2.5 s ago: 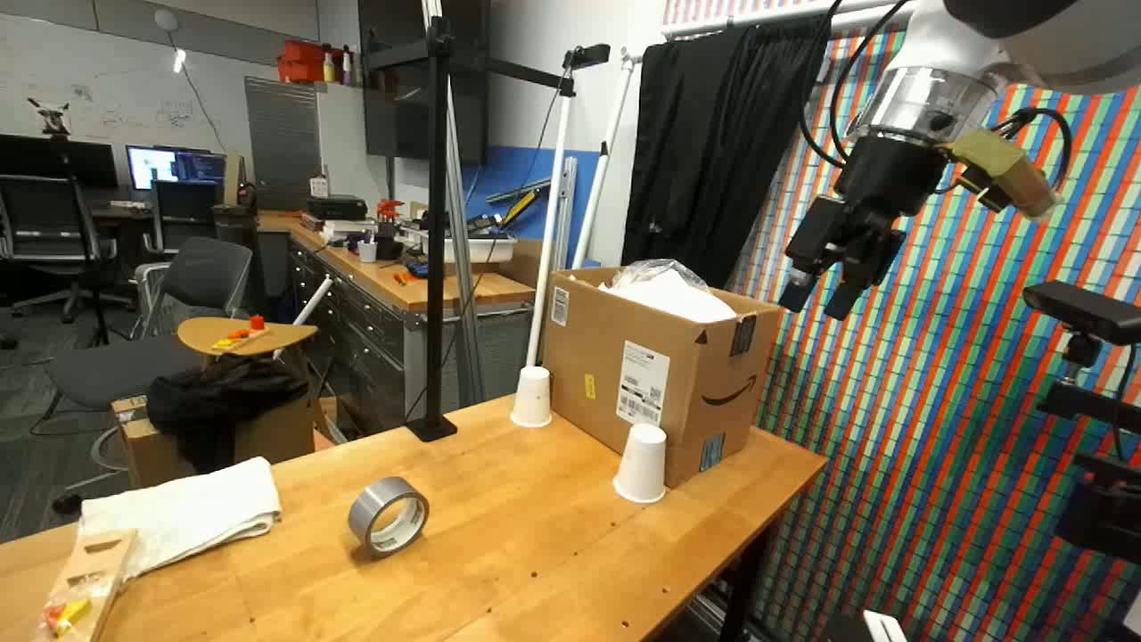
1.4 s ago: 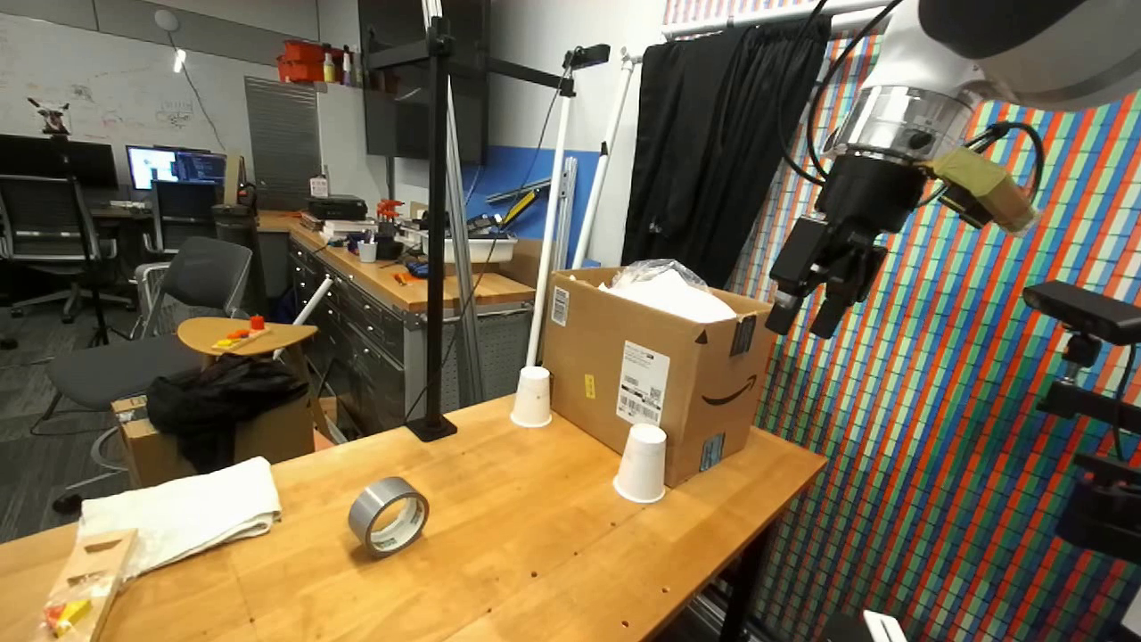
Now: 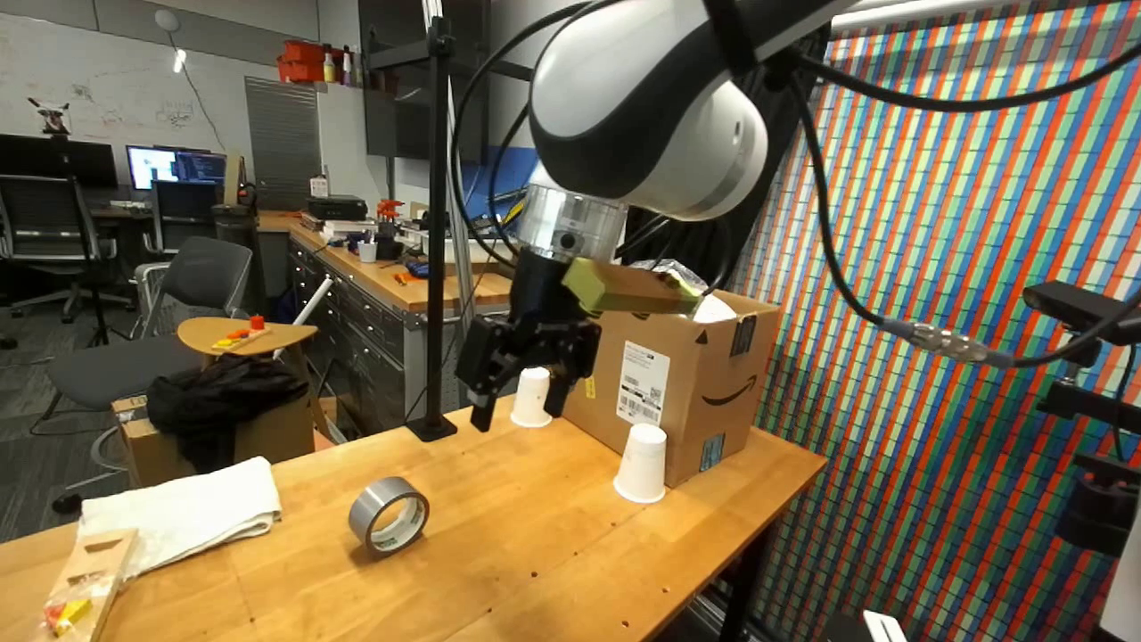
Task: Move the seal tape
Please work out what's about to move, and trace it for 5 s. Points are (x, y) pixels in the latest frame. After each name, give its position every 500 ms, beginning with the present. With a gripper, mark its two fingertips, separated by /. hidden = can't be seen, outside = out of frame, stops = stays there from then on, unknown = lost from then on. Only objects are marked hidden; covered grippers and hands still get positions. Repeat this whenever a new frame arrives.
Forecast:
gripper: (552, 412)/(486, 426) (459, 442)/(384, 464) (364, 472)/(275, 501) (319, 485)/(231, 515) (314, 490)/(234, 518) (347, 504)/(276, 530) (368, 496)/(302, 520) (374, 484)/(309, 507) (357, 515)/(288, 544) (351, 525)/(280, 556) (346, 530)/(274, 563)

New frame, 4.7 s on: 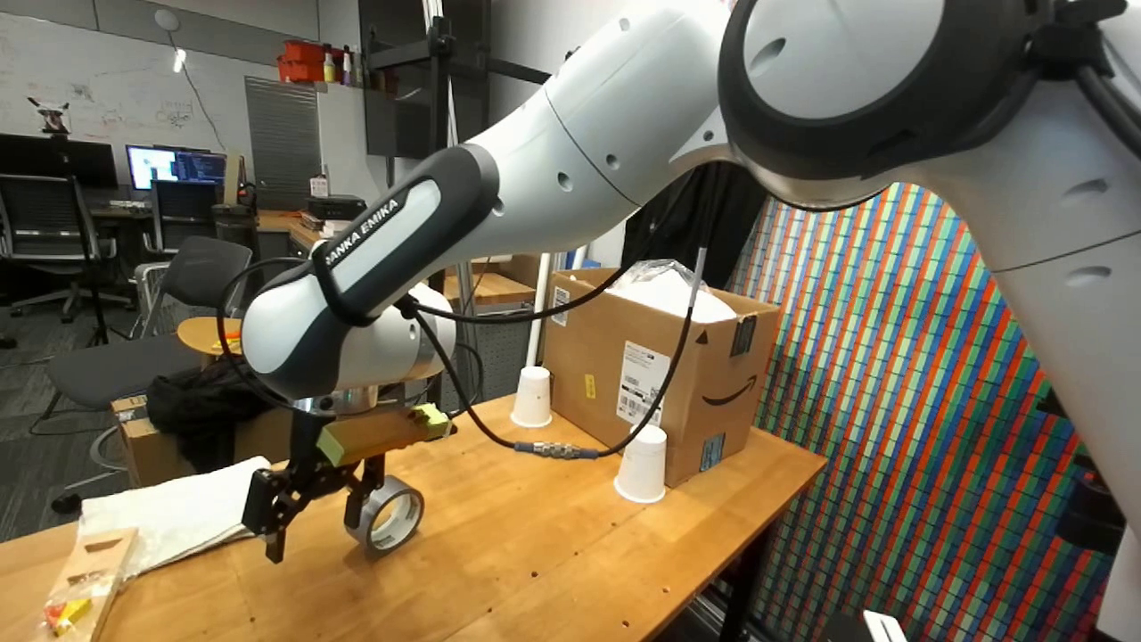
roll of silver duct tape: (385, 515) (390, 512) (398, 507) (406, 503) (424, 492) (463, 472) (480, 464) (484, 462) stops
gripper: (349, 525)/(279, 557) (345, 532)/(274, 565) (341, 524)/(270, 556) (356, 513)/(289, 541) (396, 490)/(338, 512) (440, 469)/(391, 487) (461, 461)/(414, 477) (445, 464)/(398, 481) (432, 467)/(383, 485) (449, 461)/(402, 480) (472, 452)/(428, 470)

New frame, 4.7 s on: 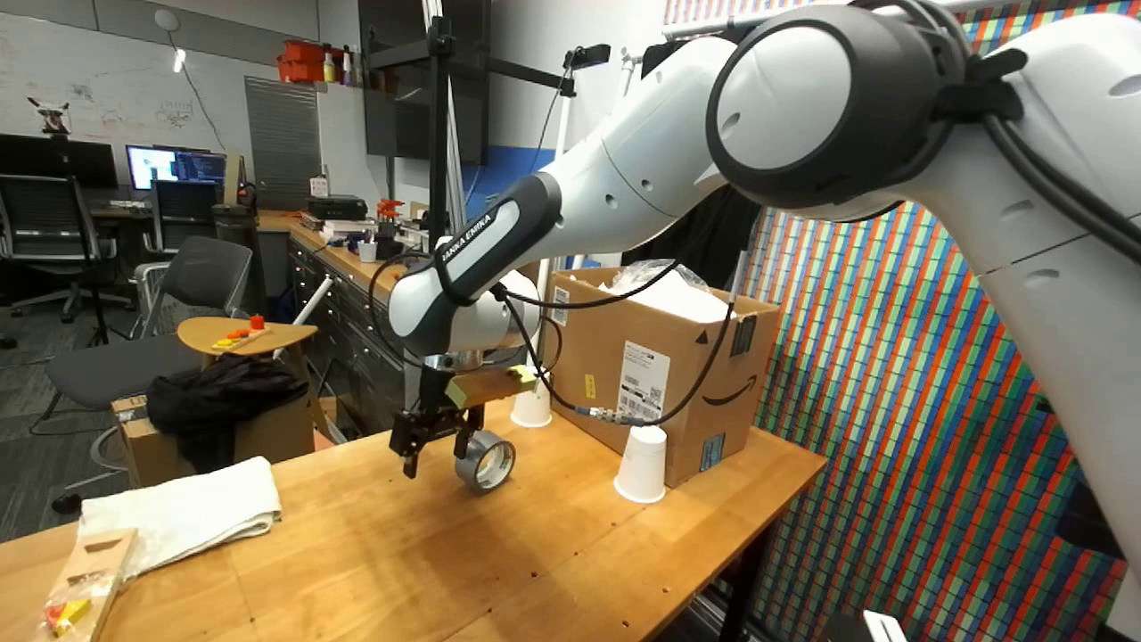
roll of silver duct tape: (485, 462) (496, 458) (498, 457) (495, 458) (495, 458) (497, 457) (501, 455) (505, 453) stops
gripper: (459, 458)/(413, 476) (478, 450)/(434, 466) (479, 449)/(435, 466) (460, 462)/(414, 482) (459, 468)/(413, 490) (472, 463)/(428, 484) (490, 459)/(448, 478) (487, 465)/(446, 485) (479, 468)/(441, 490) (475, 455)/(439, 477) (475, 453)/(441, 476)

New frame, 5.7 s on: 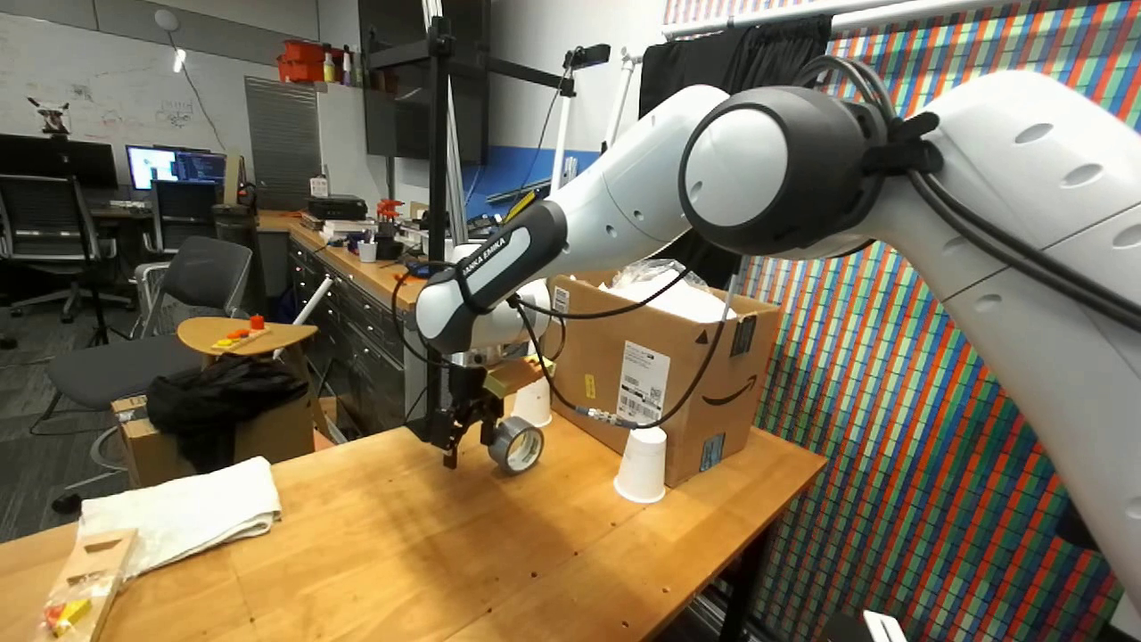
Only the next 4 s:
roll of silver duct tape: (515, 446) (520, 444) (524, 441) (539, 436) (568, 426) stops
gripper: (486, 445)/(453, 467) (490, 449)/(458, 471) (495, 451)/(462, 472) (512, 439)/(480, 459) (546, 420)/(515, 437) (555, 395)/(524, 410) (539, 393)/(506, 410) (538, 404)/(504, 423) (538, 404)/(505, 424)

